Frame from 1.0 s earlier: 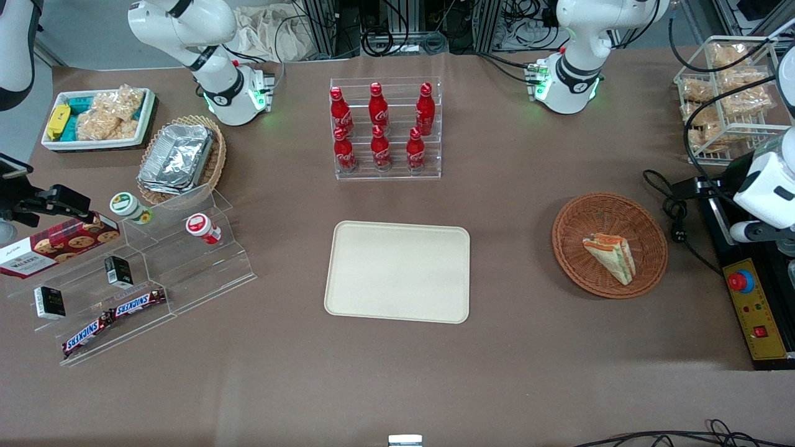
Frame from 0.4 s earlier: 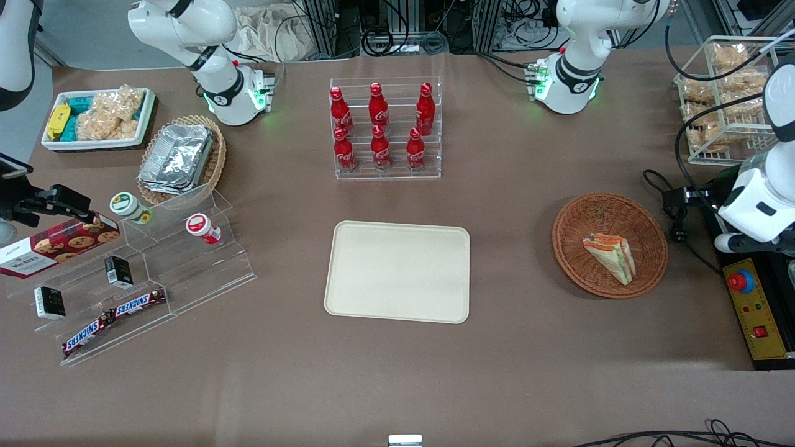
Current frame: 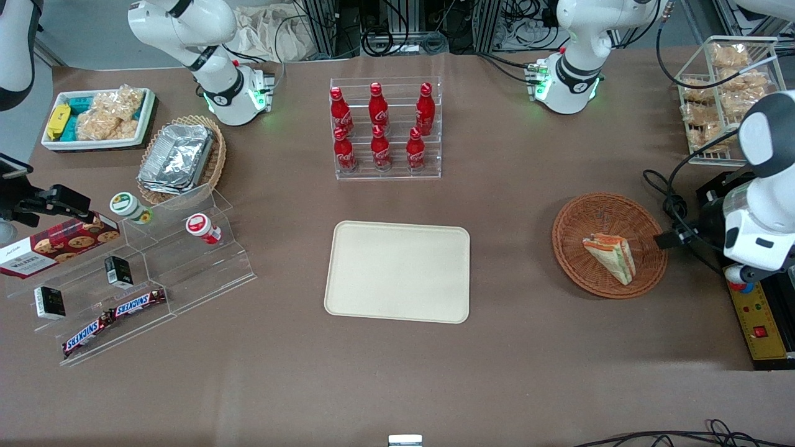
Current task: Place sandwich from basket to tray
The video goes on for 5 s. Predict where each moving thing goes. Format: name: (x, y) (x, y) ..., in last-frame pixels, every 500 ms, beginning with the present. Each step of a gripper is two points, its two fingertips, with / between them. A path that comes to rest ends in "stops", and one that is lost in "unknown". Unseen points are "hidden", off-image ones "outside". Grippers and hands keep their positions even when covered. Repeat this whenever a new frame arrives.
triangular sandwich: (611, 257) (611, 257) (611, 257) (611, 257) (611, 257) (611, 258) (617, 255) (628, 246) hidden hidden hidden
gripper: (660, 247)/(697, 229) (635, 264)/(657, 237) (617, 261)/(637, 236) (609, 259)/(628, 235) (606, 263)/(625, 239) (611, 260)/(618, 251) (618, 257)/(622, 252) (637, 246)/(643, 241) (579, 249)/(586, 245) (473, 252)/(480, 251) (450, 260)/(456, 259)

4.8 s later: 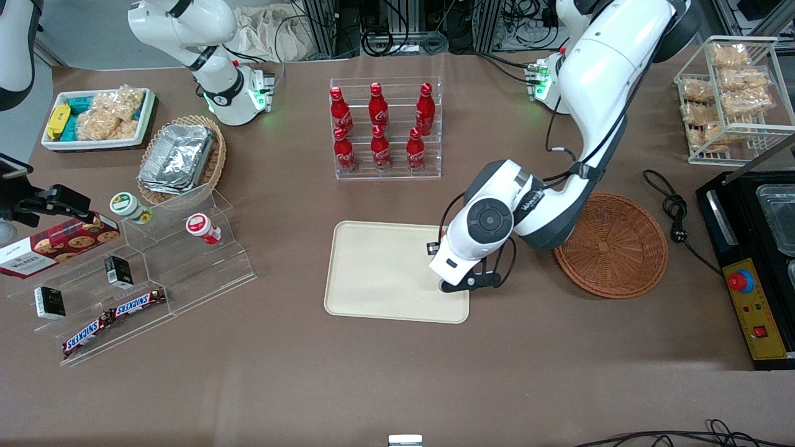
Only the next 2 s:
gripper: (447, 255)/(454, 254) (444, 266)/(450, 266) (437, 269)/(455, 269) (453, 272)/(491, 269) (513, 258)/(554, 250)

